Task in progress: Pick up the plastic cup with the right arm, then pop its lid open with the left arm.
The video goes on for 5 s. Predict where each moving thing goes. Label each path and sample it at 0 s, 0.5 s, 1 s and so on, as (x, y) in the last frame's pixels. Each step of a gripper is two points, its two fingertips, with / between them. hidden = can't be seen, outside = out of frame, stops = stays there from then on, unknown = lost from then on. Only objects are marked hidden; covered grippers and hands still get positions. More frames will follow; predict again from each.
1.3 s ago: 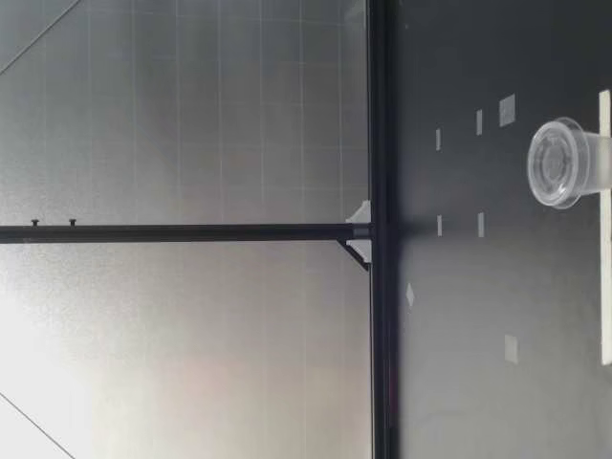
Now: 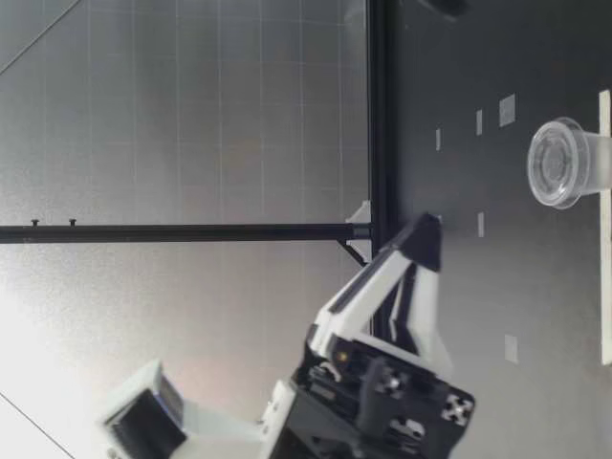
clear plastic cup with lid: (570, 163) (570, 163) (571, 164) (554, 167) (458, 139) (362, 111) (288, 89) (300, 90) (313, 91) (280, 85) (271, 83)
left gripper: (435, 216)/(426, 215) (486, 208)/(475, 207) (530, 201)/(519, 200) (524, 202)/(517, 200) (424, 230)/(434, 227) (325, 258)/(351, 254) (244, 275)/(285, 269) (238, 244)/(293, 240) (232, 212)/(300, 210) (273, 208)/(301, 207) (303, 214)/(299, 212)
right gripper: (463, 11)/(451, 14) (545, 81)/(518, 84) (610, 140)/(572, 142) (592, 149)/(560, 150) (494, 130)/(474, 137) (396, 111)/(388, 123) (322, 99)/(322, 115) (339, 116)/(337, 129) (356, 133)/(353, 143) (315, 130)/(317, 147) (302, 125)/(304, 147)

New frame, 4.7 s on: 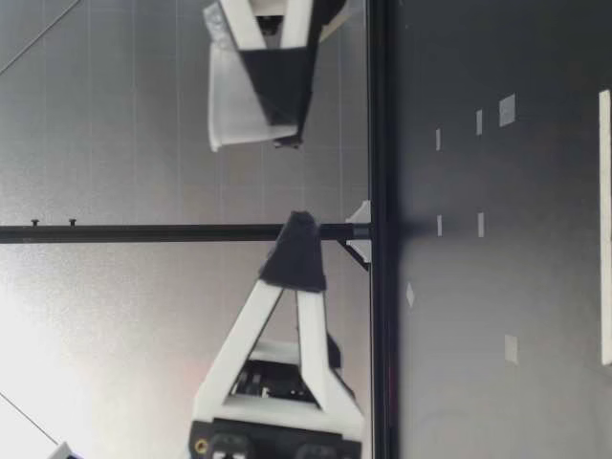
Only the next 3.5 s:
clear plastic cup with lid: (254, 81) (282, 84) (286, 83) (288, 83) (291, 85) (292, 85) (296, 85) (300, 85)
right gripper: (283, 124)/(288, 146) (315, 126)/(315, 147) (318, 126)/(318, 147) (320, 126)/(320, 147) (323, 127)/(323, 147) (325, 127)/(325, 147) (329, 127)/(329, 147) (334, 127)/(333, 147)

